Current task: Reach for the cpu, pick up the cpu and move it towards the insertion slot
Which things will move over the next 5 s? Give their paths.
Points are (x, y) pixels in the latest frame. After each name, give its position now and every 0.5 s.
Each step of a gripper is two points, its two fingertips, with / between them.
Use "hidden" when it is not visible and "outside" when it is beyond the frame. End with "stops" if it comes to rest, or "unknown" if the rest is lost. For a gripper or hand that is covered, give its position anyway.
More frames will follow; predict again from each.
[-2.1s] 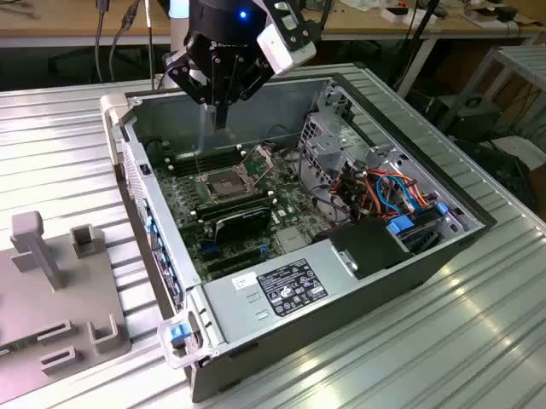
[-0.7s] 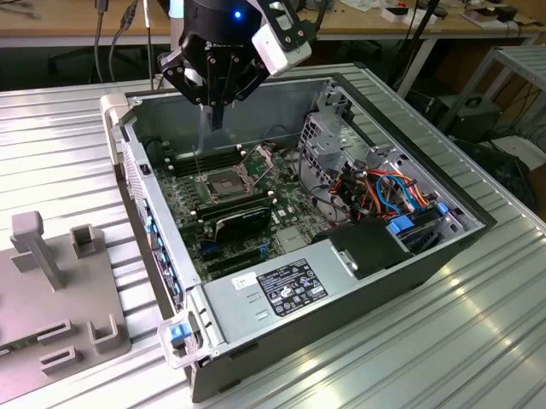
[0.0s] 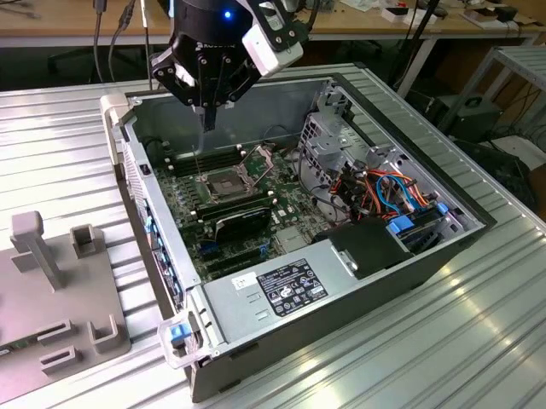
gripper: (207, 136)/(207, 136) (203, 137)/(203, 137) (200, 138)/(199, 138) (196, 138)/(196, 138) (192, 139)/(192, 139) (189, 140)/(188, 140) (184, 141)/(184, 141) (179, 142)/(178, 142) (175, 142)/(174, 143) (170, 143)/(170, 143) (166, 144)/(166, 144)

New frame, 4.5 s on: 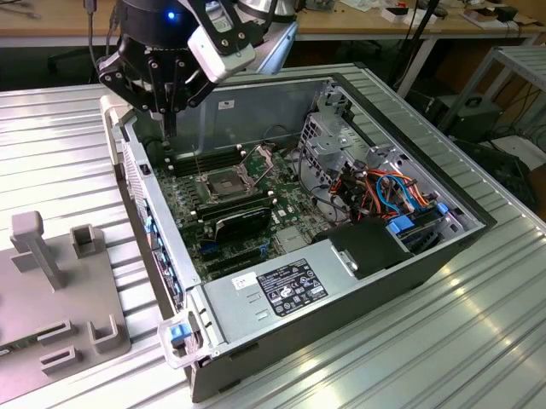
gripper: (170, 143)/(170, 143) (166, 144)/(166, 144) (162, 145)/(162, 145) (158, 146)/(157, 146) (153, 147)/(153, 147) (148, 148)/(148, 148) (143, 149)/(143, 149) (140, 150)/(139, 150) (136, 151)/(136, 151) (130, 152)/(130, 152) (114, 155)/(113, 155)

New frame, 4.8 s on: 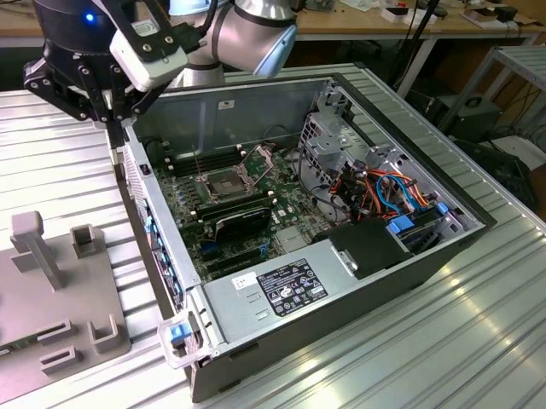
gripper: (120, 154)/(120, 154) (107, 156)/(106, 157) (93, 159)/(93, 159) (82, 161)/(81, 161) (70, 164)/(70, 164) (57, 166)/(57, 166) (46, 168)/(46, 169) (31, 172)/(30, 172) (18, 174)/(17, 174) (6, 176)/(5, 177) outside

